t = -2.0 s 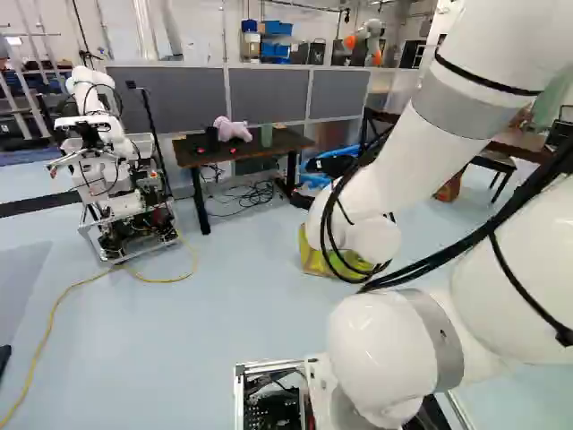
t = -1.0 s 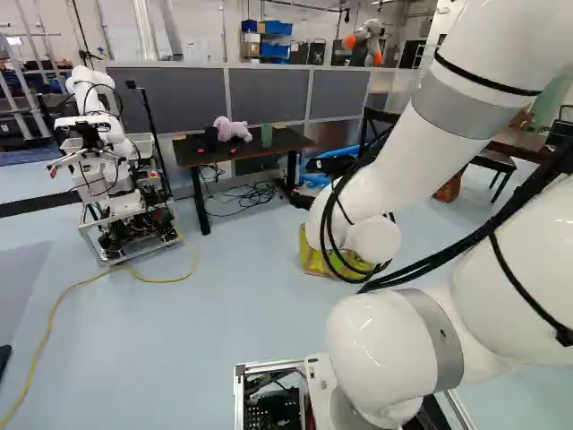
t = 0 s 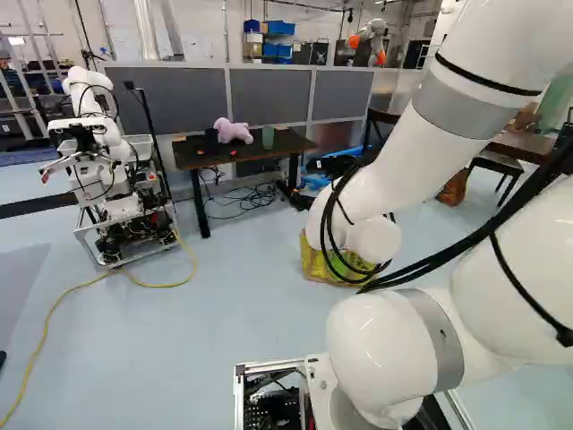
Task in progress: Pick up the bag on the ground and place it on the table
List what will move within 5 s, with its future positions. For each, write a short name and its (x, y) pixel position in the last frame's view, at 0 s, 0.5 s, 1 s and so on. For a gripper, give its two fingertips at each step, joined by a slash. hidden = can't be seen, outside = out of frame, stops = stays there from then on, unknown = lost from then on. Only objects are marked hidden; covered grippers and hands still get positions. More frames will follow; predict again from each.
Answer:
yellow-green burlap tote bag: (339, 257) (338, 262) (319, 273) (301, 288) (290, 309) (288, 319) stops
robot's right gripper: (296, 193)/(335, 192) (296, 193)/(335, 192) (296, 193)/(335, 192) (296, 193)/(335, 192) (296, 193)/(335, 192) (296, 193)/(335, 192) (296, 192)/(335, 191) (294, 189)/(332, 190) (288, 192)/(324, 194) (283, 198)/(317, 202) (279, 208)/(312, 213)

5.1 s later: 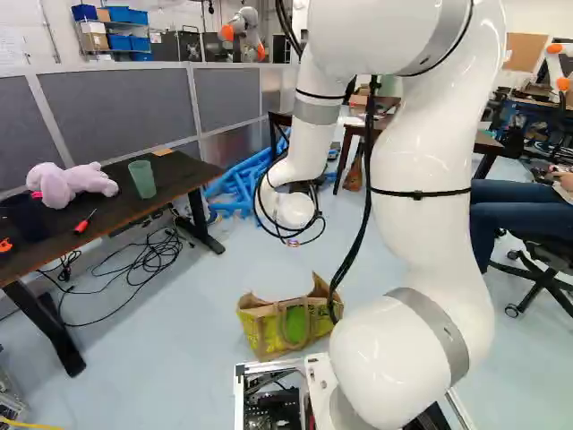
robot's right gripper: (278, 210)/(311, 215) (273, 222)/(305, 229) (270, 236)/(301, 245) (273, 247)/(304, 256) (277, 253)/(306, 264) (279, 261)/(307, 272) (279, 272)/(306, 286) (281, 276)/(303, 297) (283, 279)/(299, 306) (282, 289)/(293, 318) (282, 300)/(292, 330)

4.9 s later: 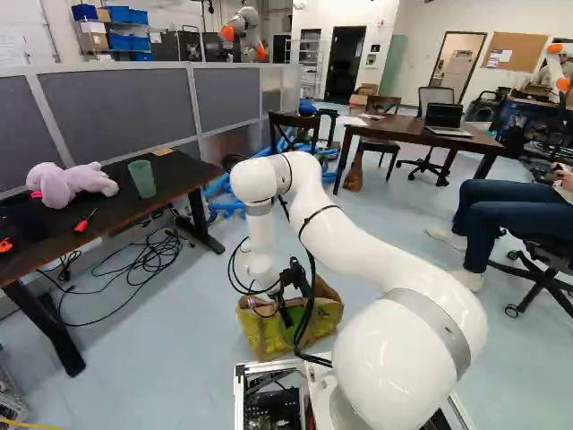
robot's right gripper: (281, 298)/(291, 328) (290, 302)/(297, 332) (291, 302)/(297, 331) (294, 314)/(296, 323) (295, 316)/(295, 317) (296, 311)/(296, 312) (294, 306)/(295, 307) (292, 301)/(292, 302) (287, 302)/(288, 303) (292, 308)/(292, 309) (295, 305)/(295, 306)

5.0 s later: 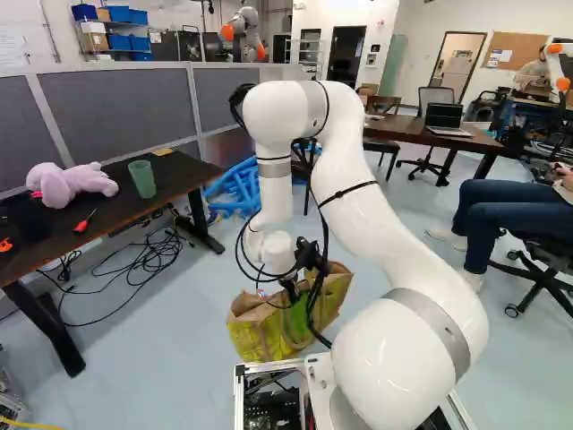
yellow-green burlap tote bag: (286, 315) (286, 314) (294, 314) (303, 304) (304, 290) (297, 280) (287, 273) (284, 273) (284, 271) (288, 266) (292, 258)
robot's right gripper: (295, 305)/(295, 306) (294, 304)/(294, 304) (300, 303)/(301, 304) (311, 294)/(312, 295) (312, 276)/(312, 277) (303, 265)/(303, 266) (296, 257)/(296, 258) (292, 254)/(293, 255) (294, 250)/(296, 251) (298, 243)/(299, 244) (303, 236)/(304, 236)

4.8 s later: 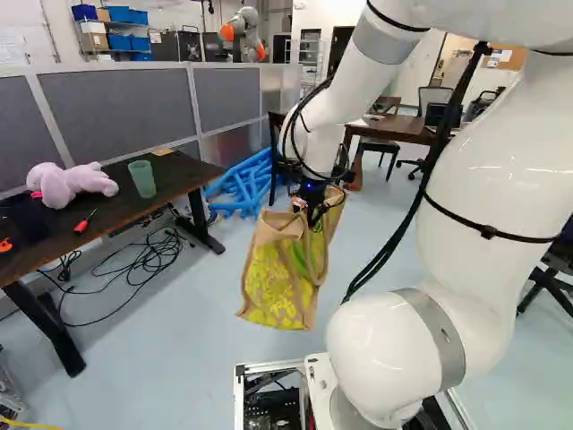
yellow-green burlap tote bag: (289, 261) (296, 255) (304, 242) (316, 229) (321, 215) (319, 200) (321, 193) (324, 190) stops
robot's right gripper: (301, 239)/(302, 239) (307, 231)/(308, 231) (313, 218)/(315, 218) (322, 205)/(323, 206) (327, 191)/(328, 191) (324, 177)/(325, 178) (327, 169)/(328, 169) (329, 165)/(331, 165) stops

